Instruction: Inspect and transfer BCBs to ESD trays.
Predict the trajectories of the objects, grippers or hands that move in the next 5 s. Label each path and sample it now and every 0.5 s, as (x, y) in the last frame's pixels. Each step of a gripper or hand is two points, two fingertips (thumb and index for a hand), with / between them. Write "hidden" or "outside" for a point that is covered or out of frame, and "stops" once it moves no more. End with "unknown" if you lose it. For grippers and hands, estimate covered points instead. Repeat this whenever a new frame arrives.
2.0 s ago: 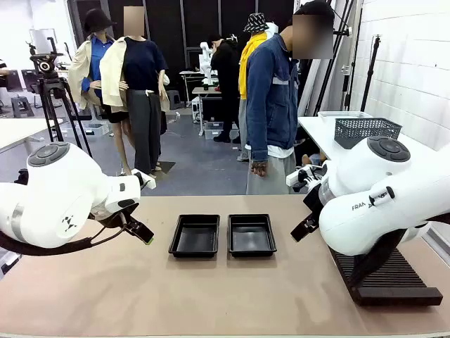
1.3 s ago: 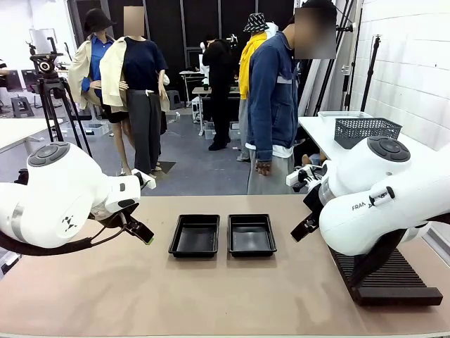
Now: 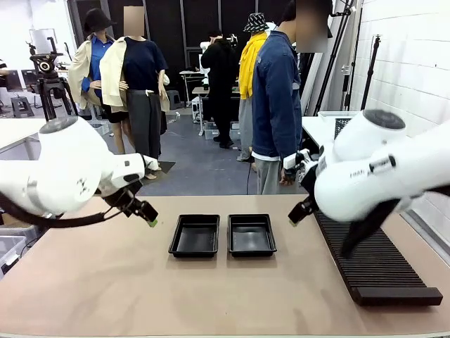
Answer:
green circuit board: hidden hidden hidden hidden hidden hidden hidden (341, 106) (352, 100) (354, 102) (327, 111)
hand on the left: (294, 180)/(290, 184) (301, 177)/(297, 182) (334, 143)/(338, 146) (365, 133)/(369, 138) (364, 136)/(368, 139) (353, 124)/(357, 129) (343, 113)/(345, 118) (337, 106)/(339, 111) (349, 101)/(354, 106) (348, 103)/(350, 107) (328, 109)/(328, 116)
hand on the right: outside outside outside outside outside outside outside (333, 101)/(337, 105) (345, 96)/(352, 101) (347, 99)/(353, 104) (328, 115)/(329, 123)
robot's left gripper: (154, 225)/(131, 214) (149, 190)/(128, 188) (120, 166)/(105, 175) (81, 149)/(72, 168) (62, 158)/(60, 179) (59, 158)/(60, 179) (45, 163)/(50, 184) (42, 164)/(47, 185) stops
robot's right gripper: (314, 209)/(292, 223) (323, 186)/(301, 190) (347, 159)/(330, 148) (408, 166)/(402, 148) (433, 182)/(443, 162) (428, 184)/(442, 165) (418, 184)/(431, 165) (413, 185)/(427, 165) stops

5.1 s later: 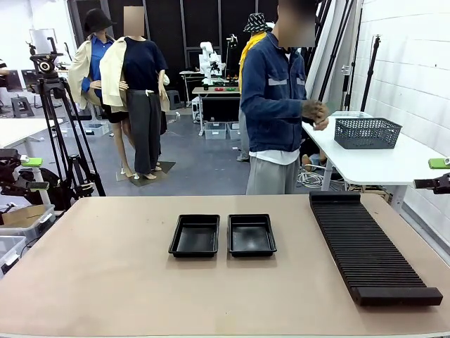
green circuit board: (321, 113) (333, 166) (348, 208) (359, 224) stops
hand on the left: (324, 111)/(323, 118) (331, 159)/(334, 169) (343, 199)/(349, 209) (356, 215)/(364, 226) (347, 213)/(353, 225) (319, 200)/(322, 210) (291, 187)/(291, 194) (288, 173)/(287, 179) (323, 157)/(325, 162) (359, 141)/(363, 146) (366, 128)/(369, 133)

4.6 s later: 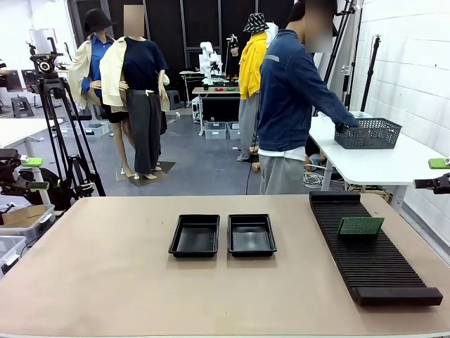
green circuit board: hidden hidden (365, 111) (363, 109) (363, 109) (363, 109) (363, 108) (366, 107) (366, 105) (353, 109) (336, 138)
hand on the left: (366, 138)/(371, 142) (367, 126)/(369, 131) (368, 113)/(367, 119) (365, 111)/(364, 116) (363, 111)/(363, 116) (363, 109)/(363, 115) (364, 107)/(365, 113) (368, 108)/(369, 114) (367, 107)/(369, 112) (355, 106)/(355, 114) (340, 130)/(341, 140)
hand on the right: outside outside outside outside (348, 102)/(354, 106) (350, 102)/(355, 105) (352, 103)/(357, 105) (352, 104)/(358, 107) (351, 104)/(357, 107) (341, 114)/(342, 119) (319, 145)/(318, 152)
robot's right gripper: (414, 185)/(428, 165) (414, 185)/(428, 165) (412, 183)/(425, 164) (390, 181)/(393, 170) (372, 184)/(375, 188) (365, 184)/(374, 198) (364, 190)/(373, 211) (371, 196)/(380, 216) (368, 201)/(377, 221) (364, 203)/(370, 224) (361, 211)/(366, 231)

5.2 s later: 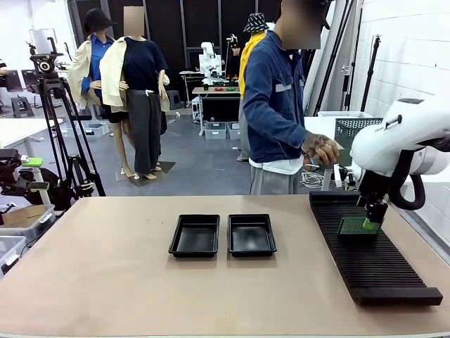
green circuit board: (330, 155) (342, 197) (344, 203) stops
hand on the left: (336, 146)/(337, 157) (342, 186)/(346, 196) (344, 193)/(348, 202) (327, 190)/(329, 198) (305, 185)/(305, 192) (283, 180)/(281, 186) (278, 176)/(275, 182) (323, 153)/(324, 161) (366, 125)/(371, 130) (367, 118)/(371, 123) (368, 110)/(370, 117)
robot's right gripper: (361, 209)/(366, 229) (388, 193)/(397, 212) (428, 205)/(443, 221) (420, 204)/(434, 221) (419, 205)/(433, 222) (401, 201)/(411, 219) (384, 196)/(395, 214) (368, 193)/(375, 210) (361, 199)/(366, 215) (359, 204)/(366, 220) (359, 211)/(365, 227)

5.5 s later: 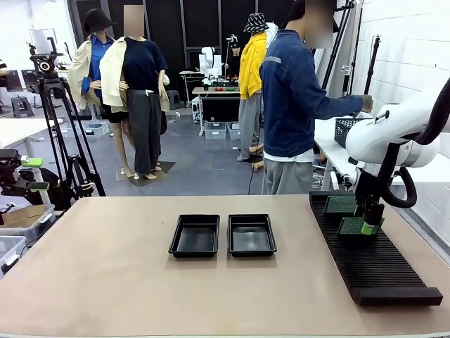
green circuit board: (361, 226) (361, 226) (361, 226) (360, 224) (360, 224) (364, 216) (366, 206) (365, 194) (361, 194) (346, 195) (315, 197)
green circuit board: (368, 102) (368, 107) (368, 111) (368, 111) (368, 111) hidden hidden hidden hidden hidden hidden
hand on the left: (370, 103)/(370, 110) (370, 107)/(371, 114) (370, 112)/(371, 118) (369, 112)/(371, 118) (369, 112)/(371, 118) (370, 111)/(371, 117) outside outside outside outside (366, 113)/(366, 118)
robot's right gripper: (358, 218)/(365, 234) (359, 219)/(364, 233) (358, 224)/(360, 229) (358, 223)/(358, 223) (358, 223)/(358, 223) (361, 216)/(361, 217) (364, 206)/(364, 206) (360, 192)/(361, 193) (358, 191)/(358, 192) (347, 193)/(347, 193) (313, 188)/(312, 189)

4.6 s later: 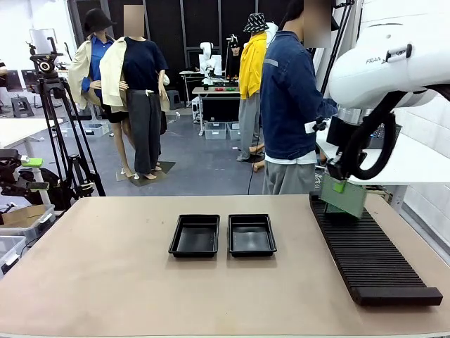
green circuit board: (342, 195) (309, 197) (275, 203) (239, 200) (211, 201) (196, 206) (194, 214) (196, 222) (194, 227) stops
robot's right gripper: (342, 192)/(341, 192) (308, 190)/(307, 190) (274, 197)/(273, 197) (241, 192)/(240, 192) (212, 194)/(211, 194) (200, 197)/(199, 196) (199, 205)/(198, 205) (200, 215)/(200, 215) (198, 219)/(197, 219) stops

